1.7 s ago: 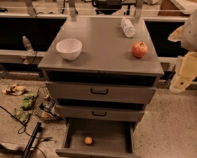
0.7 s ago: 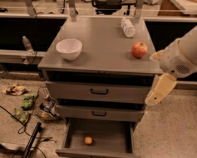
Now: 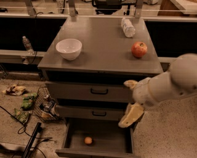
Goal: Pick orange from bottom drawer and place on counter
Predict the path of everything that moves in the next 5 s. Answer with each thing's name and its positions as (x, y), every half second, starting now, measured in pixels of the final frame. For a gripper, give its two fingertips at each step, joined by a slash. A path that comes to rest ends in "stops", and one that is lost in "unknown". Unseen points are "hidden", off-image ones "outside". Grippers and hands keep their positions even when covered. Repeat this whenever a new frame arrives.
robot gripper: (124, 83)/(120, 126) (118, 88)/(114, 131) (116, 96)/(112, 138) (115, 105)/(111, 145) (113, 112)/(110, 149) (109, 118)/(106, 150) (106, 119)/(104, 151) (103, 122)/(101, 151) (100, 126)/(98, 153) (98, 127)/(94, 154) (97, 127)/(92, 149)

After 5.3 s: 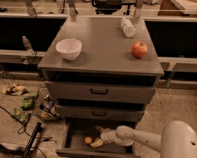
small orange: (88, 140) (88, 140) (88, 140) (88, 140) (88, 140) (88, 141) (87, 143) (86, 144) stops
robot gripper: (96, 127)/(91, 145) (94, 127)/(89, 145) (90, 128)/(87, 143) (89, 129)/(86, 145) (88, 132)/(85, 145) (87, 135)/(85, 145) (85, 138)/(84, 146) (84, 139)/(83, 147) stops

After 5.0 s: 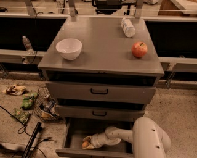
small orange: (86, 144) (86, 144) (86, 144) (87, 141) (89, 129) (88, 128) (88, 127) (89, 127) (90, 127) (90, 125) (91, 124)
robot gripper: (83, 140)/(83, 148) (83, 140)/(83, 148) (83, 140)/(83, 148) (84, 136)/(84, 144) (86, 124)/(85, 134) (85, 123)/(85, 132) (85, 123)/(84, 131) (87, 122)/(85, 131) (88, 122)/(85, 131) (88, 119)/(85, 129) (88, 118)/(85, 128)

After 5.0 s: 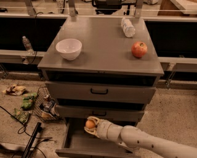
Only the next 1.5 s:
small orange: (91, 124) (99, 128) hidden hidden
robot gripper: (88, 118)/(85, 128) (90, 112)/(89, 117) (92, 109)/(92, 111) (93, 107)/(93, 110)

